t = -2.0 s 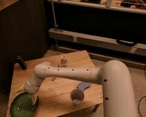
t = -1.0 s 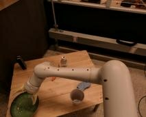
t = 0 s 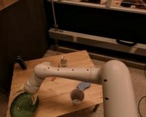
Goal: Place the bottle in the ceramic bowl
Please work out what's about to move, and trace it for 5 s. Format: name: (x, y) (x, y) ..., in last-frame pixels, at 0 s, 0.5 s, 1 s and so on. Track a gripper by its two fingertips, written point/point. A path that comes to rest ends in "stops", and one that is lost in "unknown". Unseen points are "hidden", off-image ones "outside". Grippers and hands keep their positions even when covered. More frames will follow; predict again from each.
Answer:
robot's right gripper: (30, 104)/(12, 96) (30, 104)/(12, 96) (30, 104)/(12, 96) (44, 96)/(29, 85) (54, 91)/(41, 79) (54, 92)/(42, 79) (62, 80)/(51, 67) (71, 62)/(61, 48) (72, 52)/(62, 37) (71, 58)/(62, 44) (68, 64)/(60, 52)

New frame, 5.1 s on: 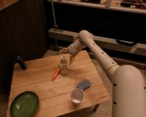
robot's right gripper: (68, 65)/(59, 53) (67, 64)/(57, 53) (66, 67)/(57, 56) (65, 68)/(59, 61) (62, 66)/(61, 64) stops

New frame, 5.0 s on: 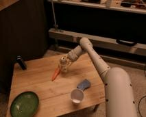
clear plastic bottle: (64, 65) (64, 65) (64, 65) (65, 66) (65, 66) (62, 66) (58, 67) (55, 67) (52, 68) (48, 68) (43, 70)
robot's right gripper: (62, 65)/(62, 65) (64, 68)/(60, 62) (66, 71)/(58, 59) (66, 71)/(59, 60) (63, 67)/(61, 64) (62, 65)/(61, 65) (56, 66)/(55, 66) (49, 68)/(48, 67) (49, 68)/(48, 67) (44, 68)/(43, 68) (39, 72)/(38, 71)

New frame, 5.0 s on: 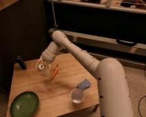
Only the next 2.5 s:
clear plastic bottle: (43, 70) (38, 75) (32, 80) (27, 87) (21, 94) (16, 101)
robot's right gripper: (39, 72)/(38, 71) (33, 77)/(32, 77) (28, 83)/(27, 82) (22, 90)/(21, 89) (20, 100)/(10, 97) (21, 109)/outside

